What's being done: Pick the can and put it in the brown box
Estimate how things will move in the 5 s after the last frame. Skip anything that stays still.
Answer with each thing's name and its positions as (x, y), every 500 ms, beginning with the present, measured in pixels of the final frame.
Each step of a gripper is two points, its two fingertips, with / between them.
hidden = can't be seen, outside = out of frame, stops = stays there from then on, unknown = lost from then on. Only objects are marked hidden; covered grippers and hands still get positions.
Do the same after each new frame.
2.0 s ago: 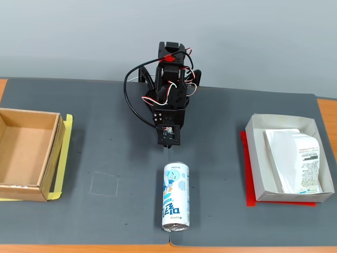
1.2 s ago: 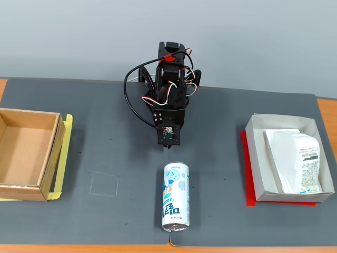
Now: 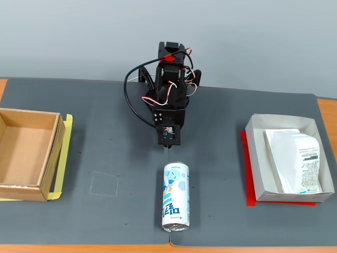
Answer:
gripper: (167, 148)/(167, 148) (167, 148)/(167, 148) (173, 147)/(173, 147) (185, 163)/(185, 163) (186, 185)/(175, 184) (192, 188)/(167, 187) (191, 196)/(166, 195) (189, 201)/(166, 200) (188, 201)/(165, 199) (186, 202)/(170, 200) (185, 202)/(171, 200)

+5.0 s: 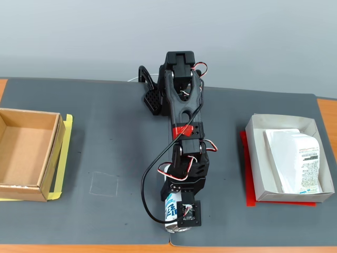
white and blue drink can: (178, 198) (175, 196) (128, 176) (64, 142) (24, 134) (17, 141) (21, 147) (25, 153) (35, 153) stops
gripper: (185, 202)/(171, 200) (184, 200)/(168, 200) (137, 180)/(120, 180) (65, 143)/(47, 136) (25, 142)/(10, 132) (10, 141)/outside (8, 141)/outside (35, 135)/(11, 121) (82, 122)/(60, 107) (147, 128)/(122, 121) (180, 142)/(157, 143)

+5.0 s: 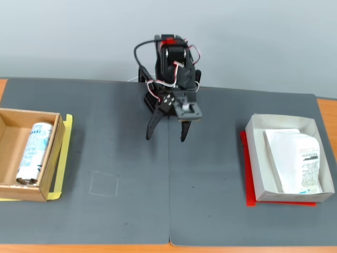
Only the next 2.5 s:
gripper: (180, 142)/(157, 143) (179, 150)/(178, 150) (176, 153)/(176, 153) (170, 150)/(170, 150) stops

